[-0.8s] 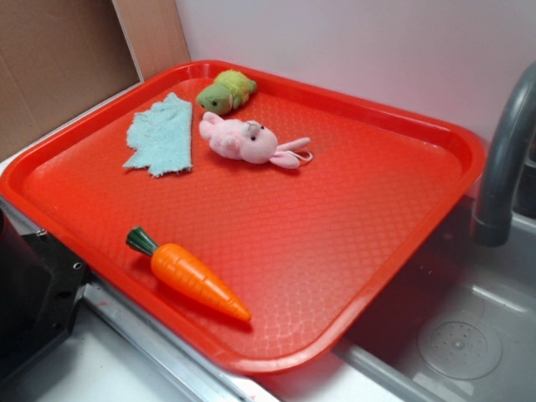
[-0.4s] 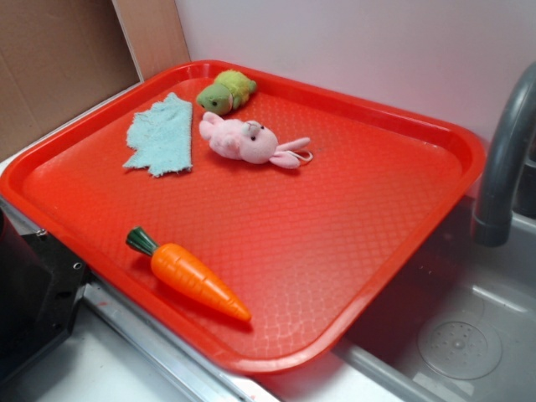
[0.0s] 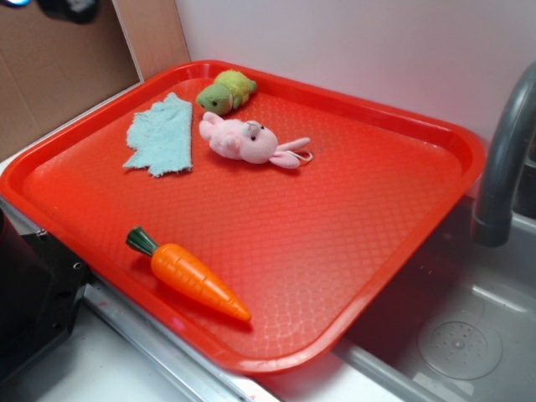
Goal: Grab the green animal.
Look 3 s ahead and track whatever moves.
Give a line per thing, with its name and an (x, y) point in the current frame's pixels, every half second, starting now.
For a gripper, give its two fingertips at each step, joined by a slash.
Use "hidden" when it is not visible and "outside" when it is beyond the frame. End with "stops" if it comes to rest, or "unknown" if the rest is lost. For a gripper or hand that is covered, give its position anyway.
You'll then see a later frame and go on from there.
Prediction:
green plush turtle: (226, 92) (226, 92) (226, 92) (221, 91) (215, 90) (185, 57) (132, 17)
robot's right gripper: outside/(79, 9) (103, 31)/(161, 39) (158, 65)/(207, 72) (192, 82)/(236, 90) (207, 92)/(238, 98) (178, 66)/(212, 75) (129, 25)/(168, 30)

